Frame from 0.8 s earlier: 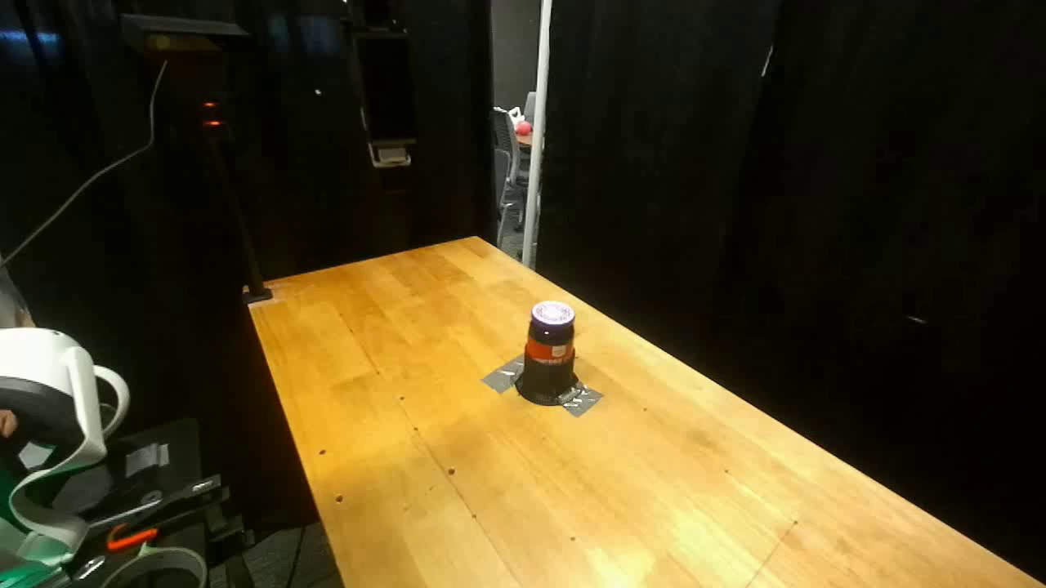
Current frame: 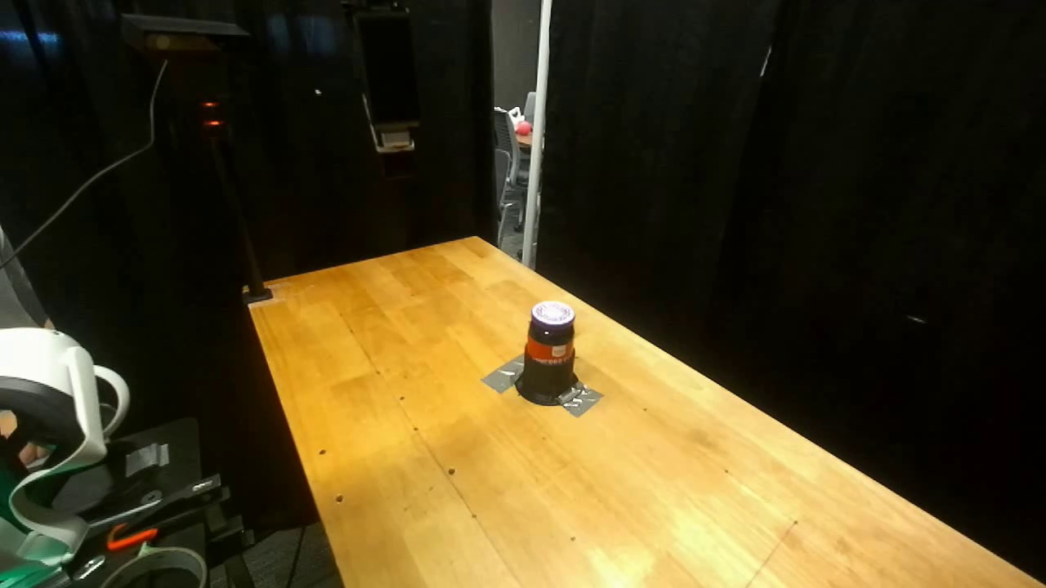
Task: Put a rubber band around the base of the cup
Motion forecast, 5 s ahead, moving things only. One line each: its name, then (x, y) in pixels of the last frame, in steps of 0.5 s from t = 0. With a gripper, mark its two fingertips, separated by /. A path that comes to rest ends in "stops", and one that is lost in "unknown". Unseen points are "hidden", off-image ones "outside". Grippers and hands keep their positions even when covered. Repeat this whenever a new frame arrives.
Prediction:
rubber band: (395, 147) (420, 149) (463, 163) (541, 211) (555, 253) (569, 294) (571, 317) (565, 330) (554, 333) (544, 336) (534, 339)
gripper: (403, 177)/(388, 129) (416, 171)/(400, 146) (486, 187)/(453, 182) (569, 235)/(532, 222) (588, 273)/(553, 253) (591, 310)/(558, 286) (590, 334)/(558, 309) (579, 346)/(549, 318) (568, 347)/(540, 315) (549, 361)/(522, 327) (545, 365)/(518, 330)

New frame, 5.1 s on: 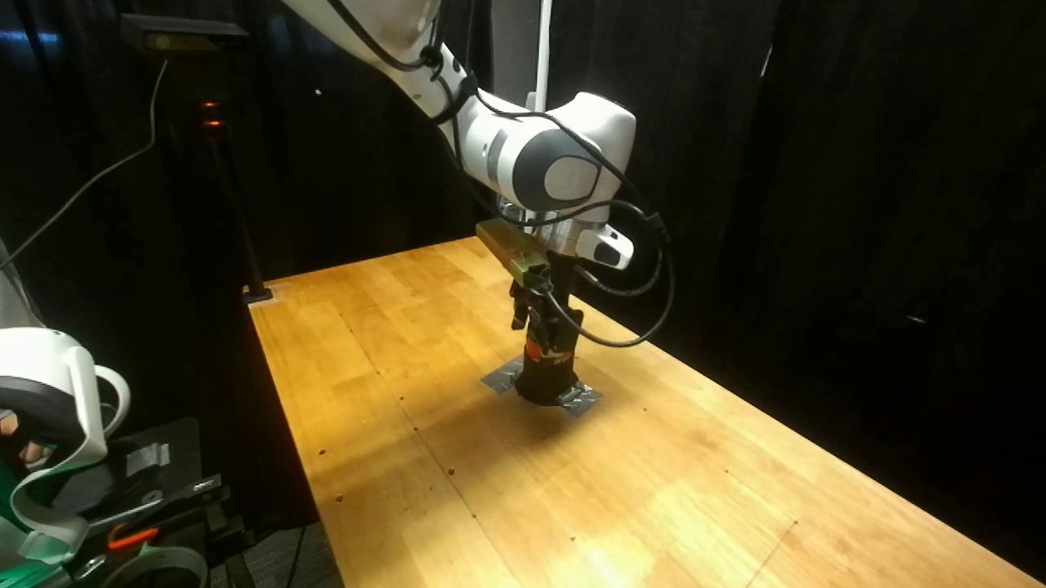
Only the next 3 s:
gripper: (544, 366)/(518, 331) (533, 369)/(516, 344) (529, 359)/(526, 354) (524, 328)/(522, 325) (508, 315)/(506, 312) (520, 324)/(517, 320) (521, 315)/(518, 312)

